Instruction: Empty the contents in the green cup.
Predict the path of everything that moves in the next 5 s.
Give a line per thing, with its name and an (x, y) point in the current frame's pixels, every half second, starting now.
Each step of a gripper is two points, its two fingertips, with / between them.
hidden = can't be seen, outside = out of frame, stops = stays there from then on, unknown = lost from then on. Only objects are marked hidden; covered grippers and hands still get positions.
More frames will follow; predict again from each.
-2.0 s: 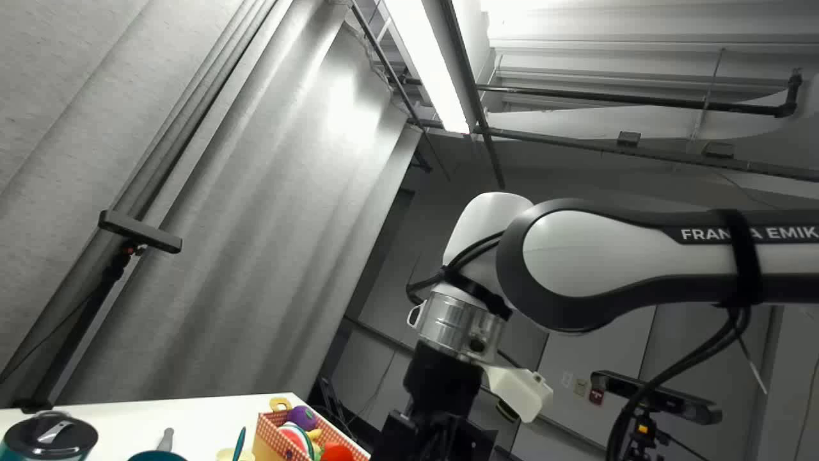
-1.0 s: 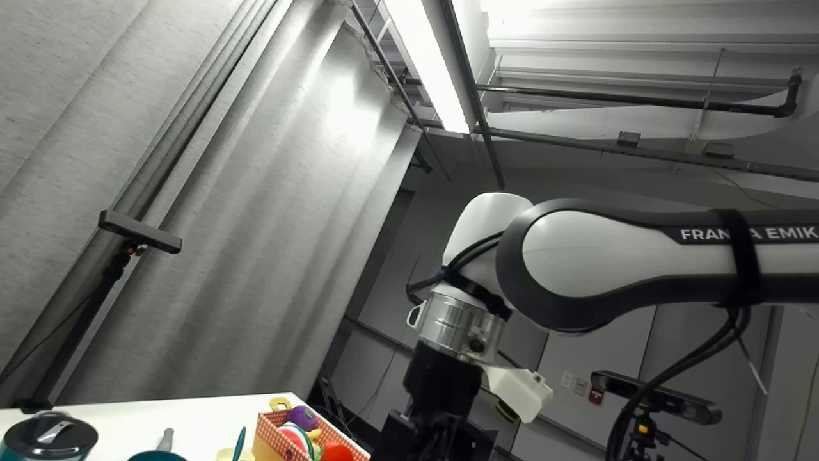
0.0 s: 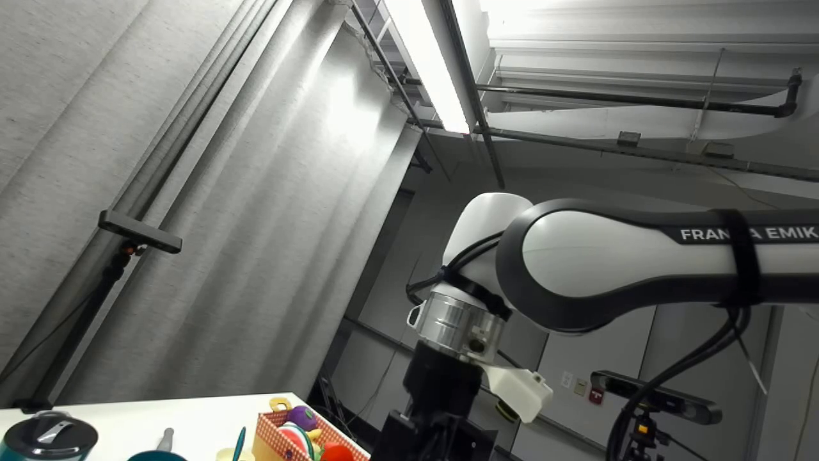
gripper: outside outside outside outside (299, 455)/outside outside outside outside outside outside outside

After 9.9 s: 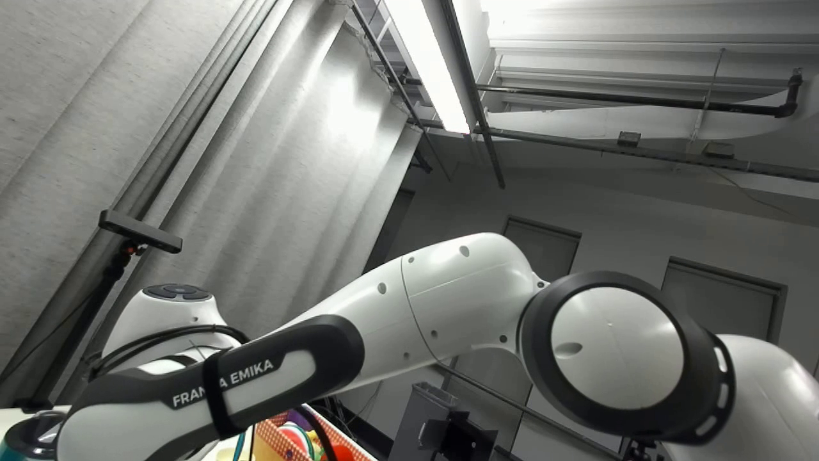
green cup: hidden hidden hidden hidden (118, 448) hidden (215, 430) hidden hidden hidden hidden
gripper: outside outside outside outside (121, 425)/(119, 428) (160, 390)/(158, 393) (188, 404)/(186, 406) (216, 391)/(214, 393) (254, 388)/(252, 390) (261, 381)/(259, 382) (250, 392)/(248, 393)

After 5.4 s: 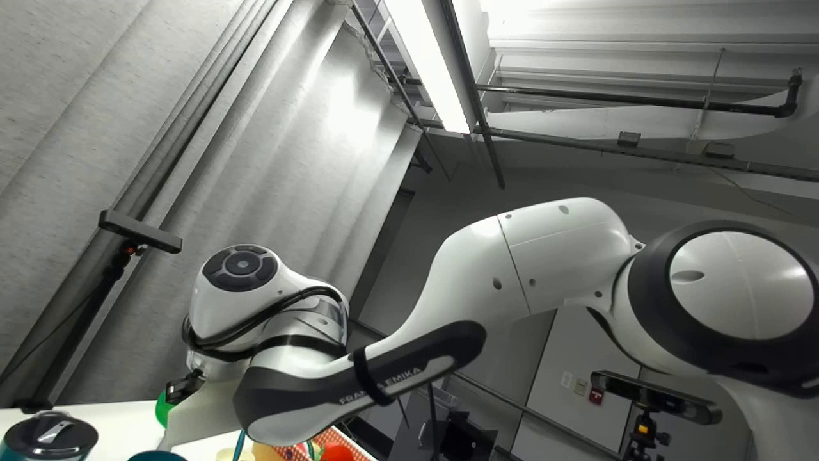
green cup: (175, 410) (95, 437) (36, 457) hidden hidden hidden hidden hidden hidden hidden hidden
gripper: (215, 405)/(212, 406) (144, 423)/(141, 423) outside outside outside outside outside outside outside outside outside

